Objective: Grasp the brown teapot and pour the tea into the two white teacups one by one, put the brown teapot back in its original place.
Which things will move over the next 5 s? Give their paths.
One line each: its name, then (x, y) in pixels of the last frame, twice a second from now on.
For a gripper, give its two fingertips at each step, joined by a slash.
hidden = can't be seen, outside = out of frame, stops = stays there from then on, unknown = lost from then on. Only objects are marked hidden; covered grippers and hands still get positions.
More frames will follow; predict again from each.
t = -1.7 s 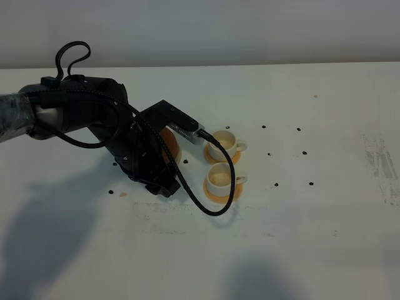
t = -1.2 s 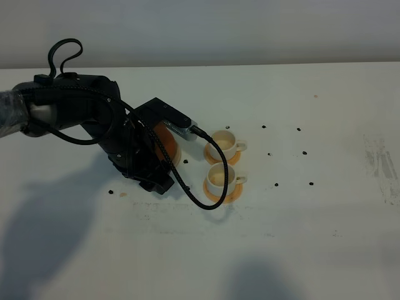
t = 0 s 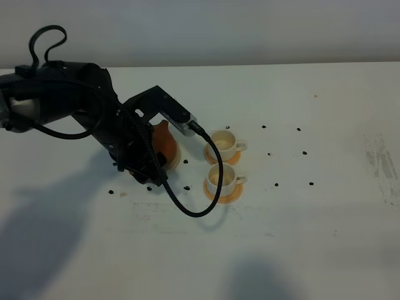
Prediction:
black robot gripper: (148, 169)/(128, 156) (125, 163)/(106, 148) (105, 163)/(88, 146) (120, 164)/(108, 142) (141, 167)/(125, 152) (144, 168)/(126, 153) (147, 168)/(127, 154) (149, 168)/(128, 155) (150, 168)/(128, 155) (150, 169)/(128, 155) (146, 167)/(129, 156)

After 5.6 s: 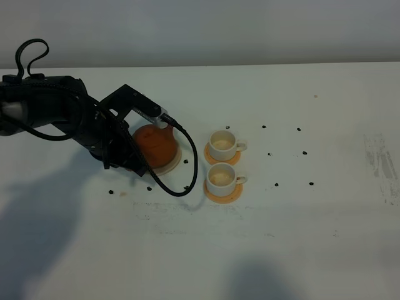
brown teapot: (153, 147) (155, 144) (154, 145) (153, 133) (171, 134) (178, 145) (179, 146) (180, 147) (180, 149) (180, 151) (183, 151)
black robot gripper: (139, 164)/(132, 159) (140, 159)/(134, 154) (139, 159)/(133, 154) (136, 147)/(131, 142) (151, 147)/(146, 141) (153, 153)/(149, 146) (152, 152)/(149, 145) (151, 151)/(150, 143) (151, 150)/(150, 143) (151, 150)/(151, 142) (154, 148)/(154, 140)

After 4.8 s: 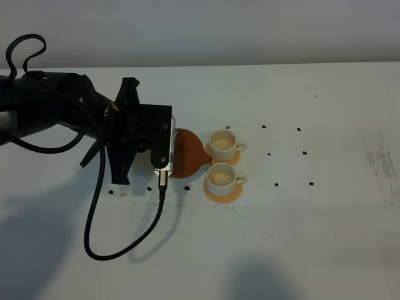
brown teapot: (180, 152) (183, 150) (183, 149) (183, 148) (182, 148) (181, 148) (180, 147) (181, 145) (183, 143) (183, 141) (184, 139)
black robot gripper: (151, 149)/(151, 142) (154, 146)/(155, 138) (154, 143)/(156, 136) (154, 142)/(156, 134) (154, 141)/(156, 134) (153, 141)/(155, 133) (152, 139)/(154, 131) (154, 137)/(156, 129) (155, 134)/(158, 127) (156, 132)/(159, 124) (156, 130)/(159, 122)

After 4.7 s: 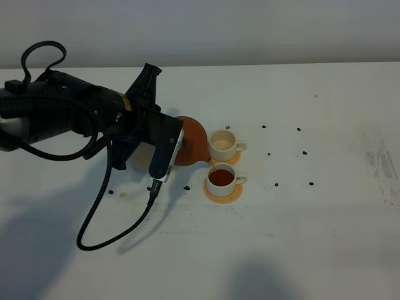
brown teapot: (183, 141) (184, 138) (185, 139) (186, 139) (186, 139) (187, 148) (188, 147) (193, 144) (190, 146) (178, 161) (175, 171)
black robot gripper: (156, 131)/(159, 124) (156, 129)/(159, 121) (158, 129)/(162, 122) (158, 129)/(162, 122) (158, 129)/(162, 122) (159, 140)/(161, 132) (159, 142)/(161, 135) (163, 145)/(162, 137) (163, 155)/(159, 147) (156, 175)/(151, 168) (154, 185)/(149, 178)

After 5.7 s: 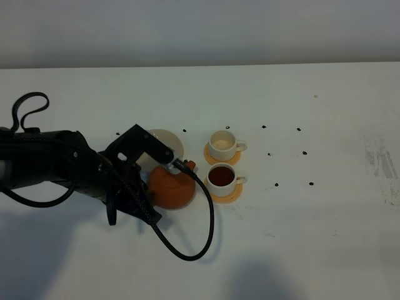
brown teapot: (171, 186) (174, 162) (177, 137) (178, 124) (179, 120) (183, 118) (186, 116) (188, 114) (190, 114) (192, 113) (194, 108)
black robot gripper: (151, 200)/(146, 193) (153, 173)/(148, 166) (155, 147)/(151, 139) (155, 132)/(152, 124) (155, 125)/(153, 118) (157, 121)/(156, 113) (160, 116)/(160, 109) (162, 112)/(162, 105) (164, 109)/(165, 102) (167, 105)/(169, 98) (170, 99)/(172, 92)

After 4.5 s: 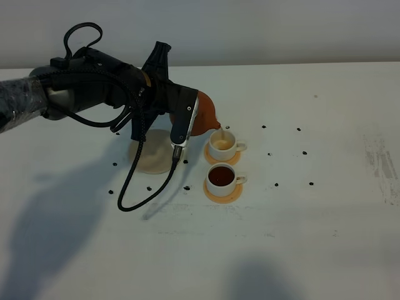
brown teapot: (192, 113) (194, 108) (199, 107) stops
black robot gripper: (167, 105)/(169, 98) (170, 98)/(172, 92) (175, 96)/(178, 90) (176, 95)/(179, 89) stops

